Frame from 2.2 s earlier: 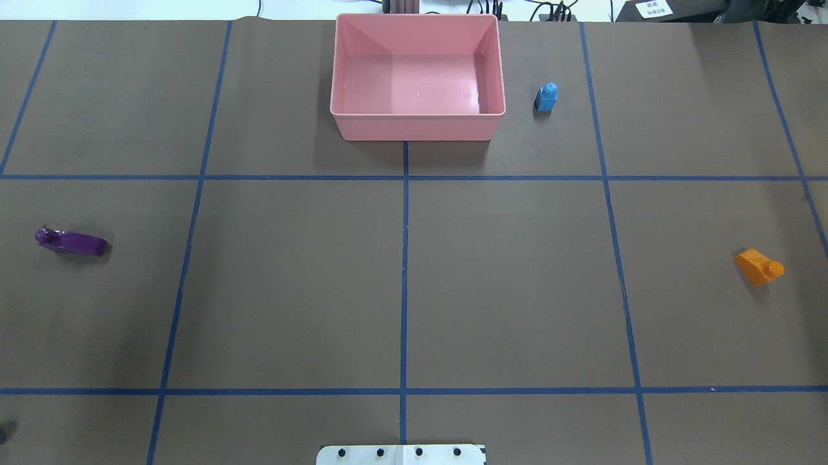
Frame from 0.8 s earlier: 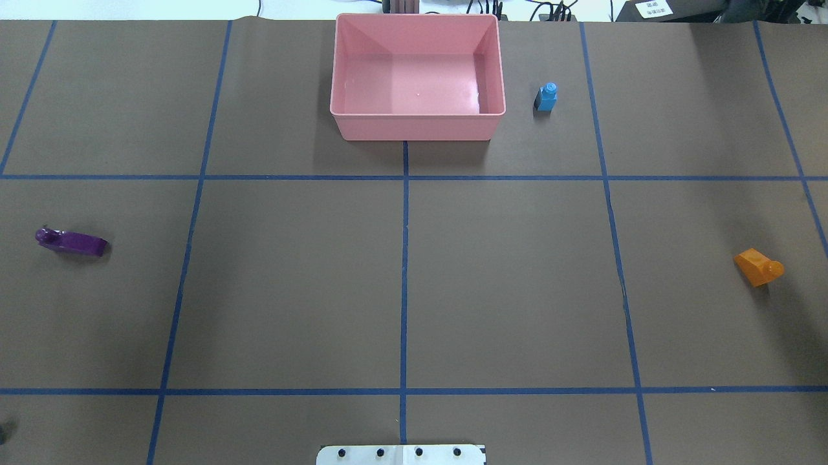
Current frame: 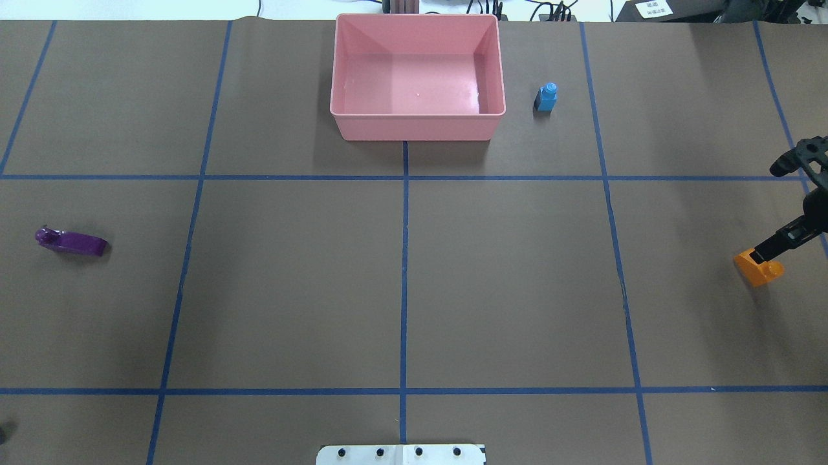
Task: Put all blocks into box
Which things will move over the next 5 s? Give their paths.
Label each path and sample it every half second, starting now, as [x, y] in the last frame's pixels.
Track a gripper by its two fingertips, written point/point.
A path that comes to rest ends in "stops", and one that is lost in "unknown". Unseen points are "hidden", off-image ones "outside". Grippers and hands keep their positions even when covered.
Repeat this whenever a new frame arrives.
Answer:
orange block: [758, 267] [758, 267] [758, 267] [758, 267] [772, 238] [786, 210] [778, 178] [713, 138] [649, 99] [587, 66] [556, 42]
robot's left gripper: outside outside outside outside outside outside outside outside [15, 205]/[18, 250] [41, 210]/[42, 254] [58, 205]/[59, 246]
robot's right gripper: [753, 257]/[791, 236] [753, 281]/[790, 261] [748, 287]/[784, 268] [745, 283]/[774, 268] [759, 269]/[773, 262] [785, 233]/[801, 228] [777, 184]/[795, 182] [715, 130]/[733, 134] [631, 103]/[650, 108] [573, 65]/[593, 72] [543, 41]/[562, 48]

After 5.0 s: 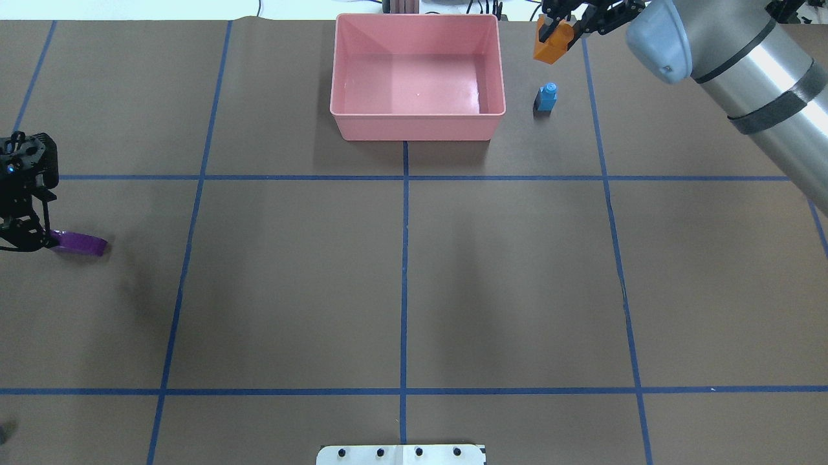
orange block: [554, 40] [544, 35] [536, 32] [526, 28] [515, 24] [487, 35] [454, 62] [437, 97] stops
purple block: [72, 242] [72, 242] [72, 242] [75, 240] [84, 232] [97, 226] [118, 212] [162, 172] [241, 106] [315, 52] [371, 35]
robot's left gripper: [58, 205]/[60, 246] [64, 209]/[65, 250] [68, 224]/[67, 263] [73, 234]/[75, 257] [75, 233]/[80, 248] [92, 229]/[100, 242] [111, 219]/[120, 231] [160, 183]/[173, 190] [241, 119]/[257, 119] [316, 59]/[335, 56] [369, 36]/[388, 34]
robot's right gripper: [541, 40]/[561, 47] [532, 34]/[551, 41] [523, 32]/[542, 38] [518, 29]/[537, 35] [511, 27]/[530, 33] [468, 28]/[487, 31] [447, 58]/[467, 59] [442, 37]/[488, 42] [509, 34]/[556, 36] [574, 57]/[619, 51] [566, 72]/[609, 64]

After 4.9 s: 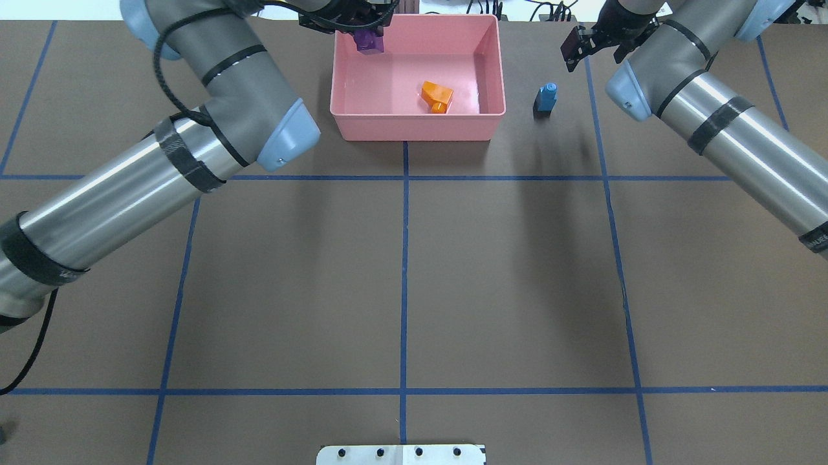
purple block: [369, 35] [383, 34] [383, 34] [382, 49] [386, 92] stops
small blue block: [546, 98] [546, 98] [546, 98] [547, 98] [549, 90] [548, 51] [520, 22] [482, 24] [465, 40] [467, 62] [467, 62]
robot's left gripper: [363, 36]/[382, 34] [378, 35]/[397, 33] [377, 36]/[395, 34] [375, 38]/[394, 36] [363, 39]/[406, 30] [363, 42]/[412, 29] [297, 71]/[350, 71] [173, 152]/[226, 163] [79, 210]/[132, 234] [14, 259]/[56, 295] outside
robot's right gripper: [570, 70]/[613, 62] [550, 81]/[591, 71] [530, 94]/[569, 83] [531, 105]/[568, 96] [539, 99]/[554, 95] [539, 55]/[554, 54] [507, 19]/[524, 20] [471, 26]/[488, 26] [453, 44]/[470, 43] [439, 44]/[480, 44] [441, 48]/[488, 50]

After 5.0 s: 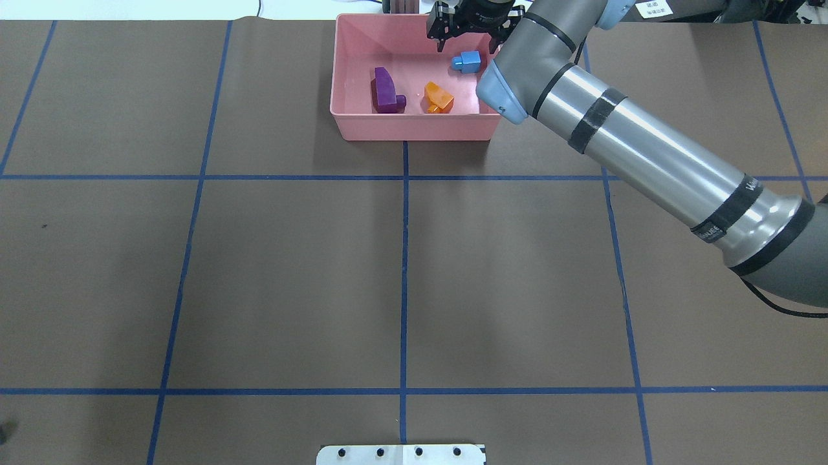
robot's left gripper: outside outside outside outside outside outside outside outside outside outside [16, 405]/[27, 418]
robot's right gripper: [444, 49]/[491, 51] [501, 65]/[549, 69] [568, 77]/[616, 81] [653, 108]/[701, 109] [699, 127]/[746, 125] [705, 131]/[753, 129] [714, 140]/[761, 136] [719, 140]/[766, 136] [756, 152]/[803, 145] [815, 202]/outside outside

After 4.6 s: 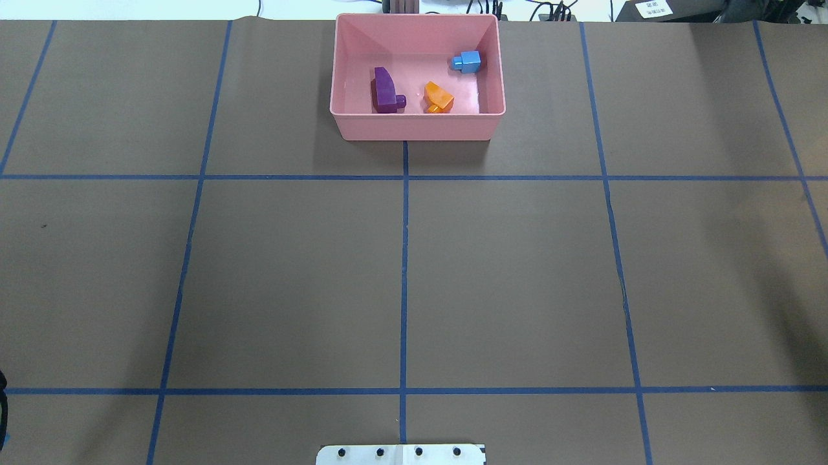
long blue block: hidden hidden [110, 294] [170, 247] [215, 214] [239, 192] [263, 170] [286, 153] [312, 137] [325, 130] [329, 130]
robot's left gripper: outside [41, 375]/[54, 387] [106, 284]/[124, 292] [169, 239]/[191, 244] [208, 211]/[231, 214] [239, 189]/[261, 192] [254, 170]/[276, 172] [278, 151]/[299, 152] [305, 134]/[326, 132] [317, 128]/[338, 125] [321, 128]/[342, 125]

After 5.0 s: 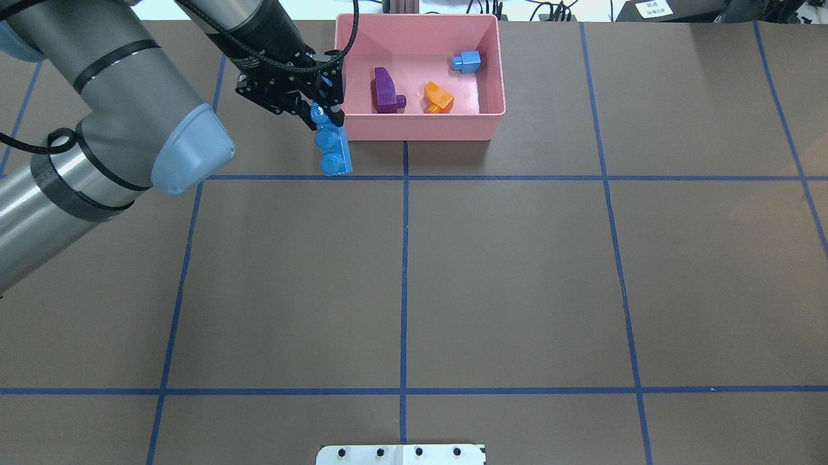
long blue block: [330, 130] [332, 129] [340, 126] [357, 121] [371, 116] [379, 108] [386, 102] [398, 87] [415, 70] [430, 58] [423, 44]
robot's left gripper: [321, 128]/[342, 125] [324, 126]/[345, 123] [331, 124]/[352, 120] [342, 120]/[364, 116] [361, 112]/[384, 108] [371, 102]/[394, 98] [375, 99]/[397, 95] [387, 81]/[409, 77] [422, 67]/[442, 60] [426, 52]/[445, 45] [413, 40]/[430, 31]

